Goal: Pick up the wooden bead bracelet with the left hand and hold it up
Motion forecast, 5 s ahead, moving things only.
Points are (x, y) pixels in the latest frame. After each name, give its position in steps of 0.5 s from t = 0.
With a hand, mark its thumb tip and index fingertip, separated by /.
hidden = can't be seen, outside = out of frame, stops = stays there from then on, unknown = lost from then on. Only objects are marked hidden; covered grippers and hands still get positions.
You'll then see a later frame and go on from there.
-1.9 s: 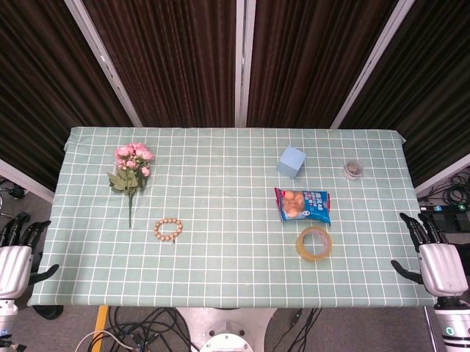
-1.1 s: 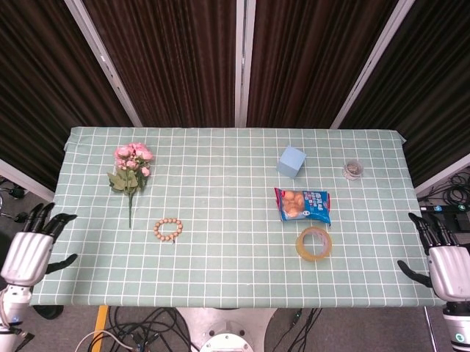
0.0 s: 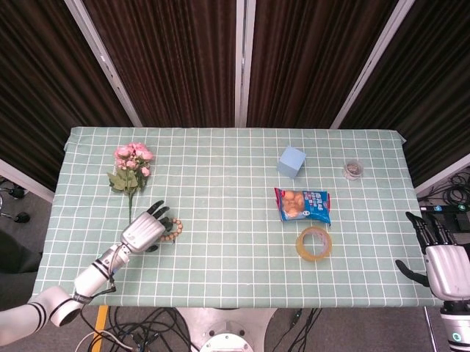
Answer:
wooden bead bracelet: (168, 230) (168, 230) (168, 228) (172, 234) (176, 233) (178, 224) (176, 210) (173, 202) (167, 202) (166, 208) (165, 211)
left robot hand: (157, 247)/(168, 230) (159, 241)/(165, 232) (160, 240)/(164, 232) (168, 239)/(169, 234) (174, 234)/(173, 234) (186, 226)/(175, 234) (185, 211)/(174, 221) (181, 200)/(173, 218) (174, 200)/(167, 217) (170, 200)/(166, 223) (167, 200)/(163, 225)
right robot hand: (396, 260)/(406, 213) (399, 262)/(411, 214) (400, 262)/(412, 214) (401, 262)/(414, 215) (402, 263)/(417, 215) (404, 263)/(419, 216) (405, 263)/(420, 216) (404, 263)/(419, 216) (403, 264)/(419, 217) (408, 263)/(424, 218) (407, 263)/(423, 218)

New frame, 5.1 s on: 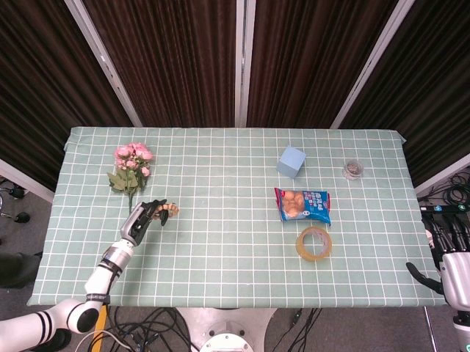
wooden bead bracelet: (165, 212) (165, 213) (165, 212) (165, 212) (169, 210) (169, 210) (168, 210) (168, 210) (171, 209) (174, 207) (175, 207)
left robot hand: (166, 200)/(163, 225) (165, 202)/(162, 225) (161, 202)/(161, 225) (155, 204)/(161, 225) (161, 202)/(167, 222) (162, 201)/(167, 223) (162, 204)/(165, 224) (162, 203)/(167, 222) (163, 200)/(173, 219) (165, 199)/(178, 216) (168, 199)/(179, 218)

